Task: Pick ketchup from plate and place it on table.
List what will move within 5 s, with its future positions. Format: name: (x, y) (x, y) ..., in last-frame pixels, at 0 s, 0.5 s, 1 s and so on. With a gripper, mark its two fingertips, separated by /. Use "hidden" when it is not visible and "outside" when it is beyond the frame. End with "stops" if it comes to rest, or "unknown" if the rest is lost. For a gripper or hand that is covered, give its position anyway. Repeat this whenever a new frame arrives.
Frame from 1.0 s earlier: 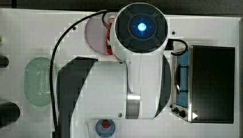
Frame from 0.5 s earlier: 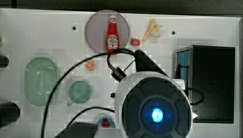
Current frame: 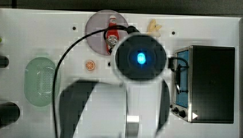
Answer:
red ketchup bottle: (113, 36) (113, 36) hidden hidden hidden hidden hidden hidden hidden (130, 63) (132, 81)
gripper: (137, 74)/(119, 57) (128, 63)/(113, 50) (121, 57)/(105, 49) (123, 49)/(107, 47) (122, 41)/(107, 40) (118, 39)/(104, 39) (117, 37)/(107, 36) (120, 39)/(108, 39) (129, 33)/(113, 31) (136, 66)/(121, 64) (138, 89)/(126, 86)

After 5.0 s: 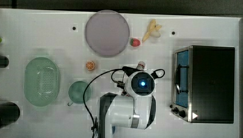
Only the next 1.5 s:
gripper: (137, 90)/(126, 87) (137, 89)/(123, 86) (139, 85)/(123, 79) (143, 84)/(125, 70)

